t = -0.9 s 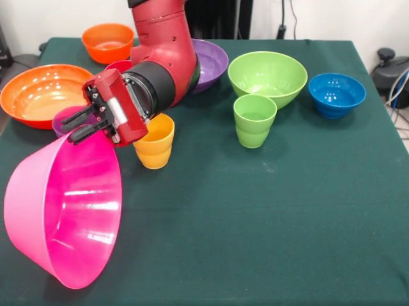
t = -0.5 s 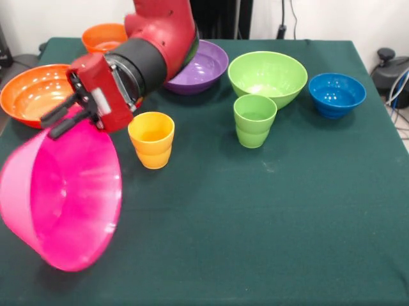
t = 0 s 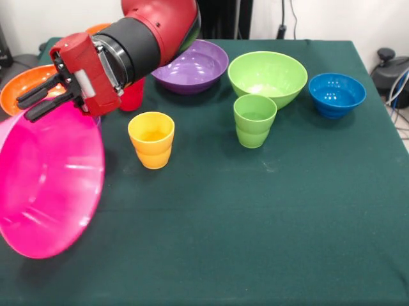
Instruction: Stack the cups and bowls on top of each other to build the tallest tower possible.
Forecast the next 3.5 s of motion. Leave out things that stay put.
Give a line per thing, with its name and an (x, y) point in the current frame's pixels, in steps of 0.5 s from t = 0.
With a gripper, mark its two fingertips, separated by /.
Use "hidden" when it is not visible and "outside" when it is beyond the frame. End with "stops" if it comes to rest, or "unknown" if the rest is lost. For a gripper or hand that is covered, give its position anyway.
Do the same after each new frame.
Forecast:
large pink bowl: (43, 177) (44, 182) (36, 192) (30, 194) (21, 206) (27, 213) (27, 213) (30, 202)
gripper: (28, 113)/(28, 113) (30, 117)/(30, 117) (28, 137)/(28, 137) (12, 138)/(12, 138) (10, 141)/(10, 141) (19, 149)/(19, 149) (25, 149)/(25, 149) (17, 141)/(17, 141)

